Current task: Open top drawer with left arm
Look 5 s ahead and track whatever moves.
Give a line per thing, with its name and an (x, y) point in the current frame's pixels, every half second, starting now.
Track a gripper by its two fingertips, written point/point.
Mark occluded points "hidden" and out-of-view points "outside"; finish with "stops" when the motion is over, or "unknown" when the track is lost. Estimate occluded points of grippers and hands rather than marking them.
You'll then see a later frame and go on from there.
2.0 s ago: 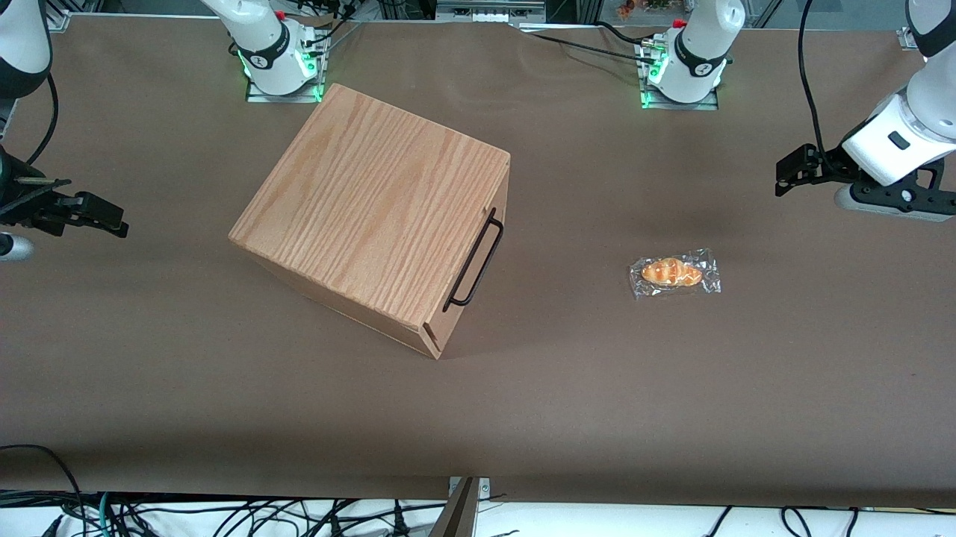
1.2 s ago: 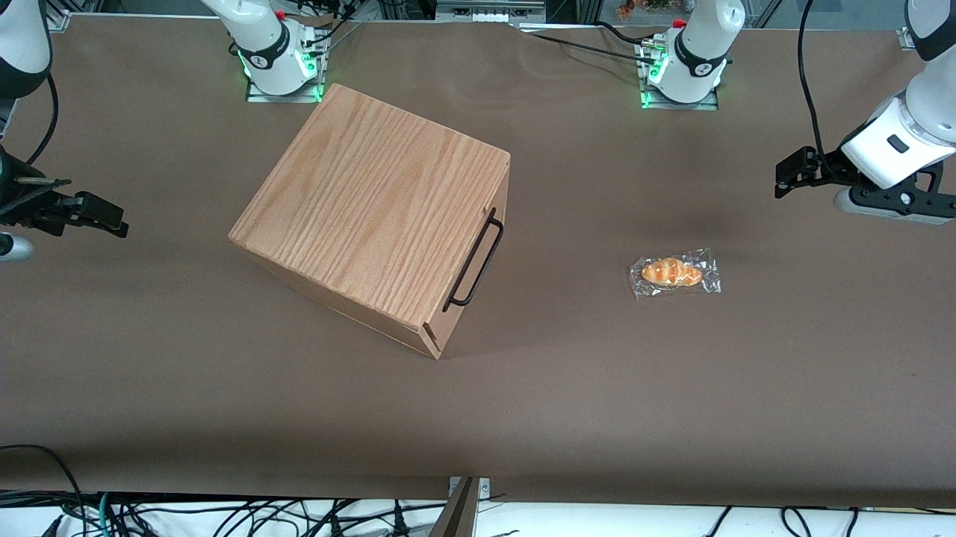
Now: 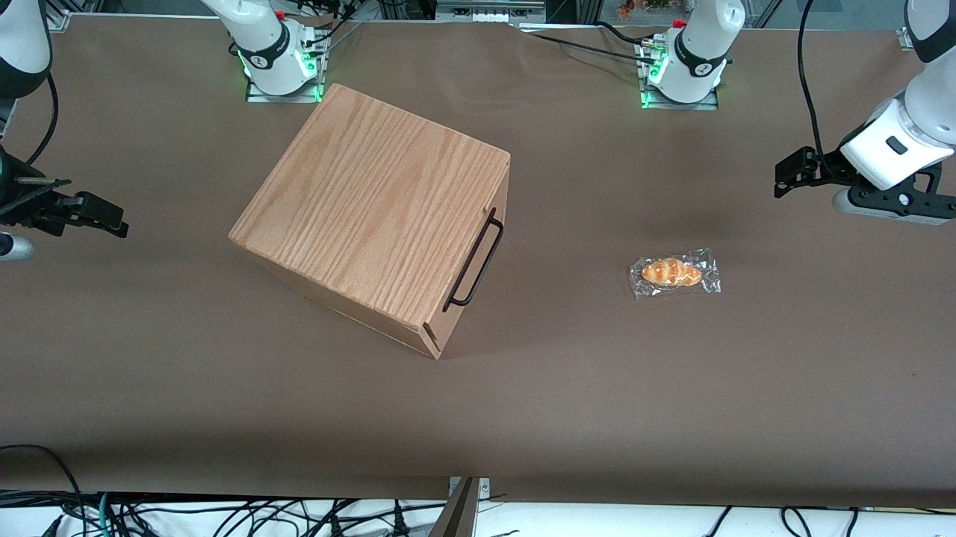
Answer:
wooden top drawer with black handle: (397, 225) (397, 225) (397, 225) (397, 225) (397, 225) (397, 225) (397, 225) (397, 225) (405, 228) (424, 237) (459, 251)
gripper: (778, 193)/(837, 201) (770, 185)/(827, 193) (700, 188)/(752, 205) (600, 233)/(644, 256) (515, 239)/(558, 265) (484, 260)/(525, 282) (482, 263)/(523, 285) (480, 263)/(521, 284) (487, 267)/(528, 290) (503, 276)/(544, 298) (541, 291)/(583, 313)

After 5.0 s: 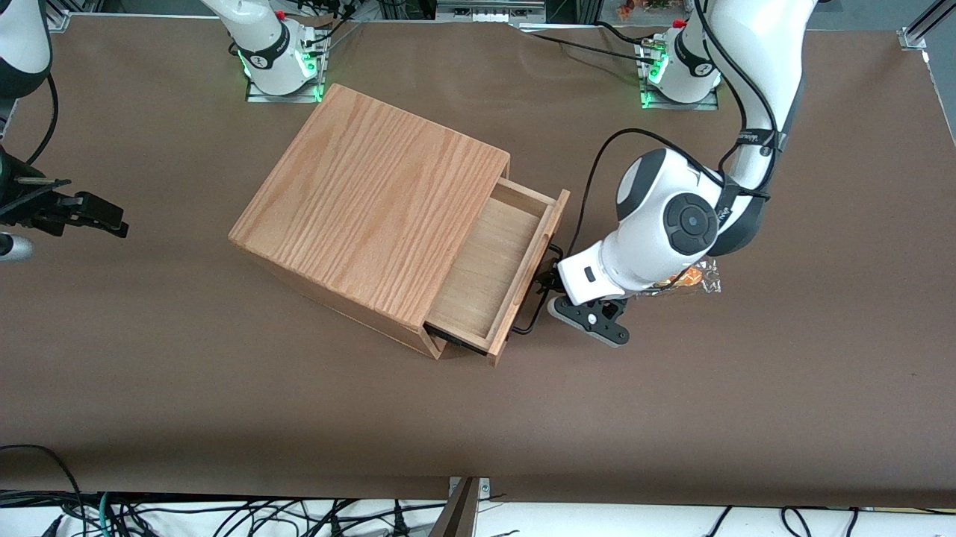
wooden top drawer with black handle: (459, 251) (476, 259) (496, 266) stops
gripper: (540, 291)/(581, 313) (557, 298)/(598, 320) (578, 306)/(620, 328) (582, 307)/(624, 330) (584, 304)/(625, 326) (585, 292)/(625, 313) (635, 263)/(677, 286) (714, 238)/(767, 260) (750, 212)/(809, 231) (761, 203)/(821, 207) (760, 189)/(820, 194)

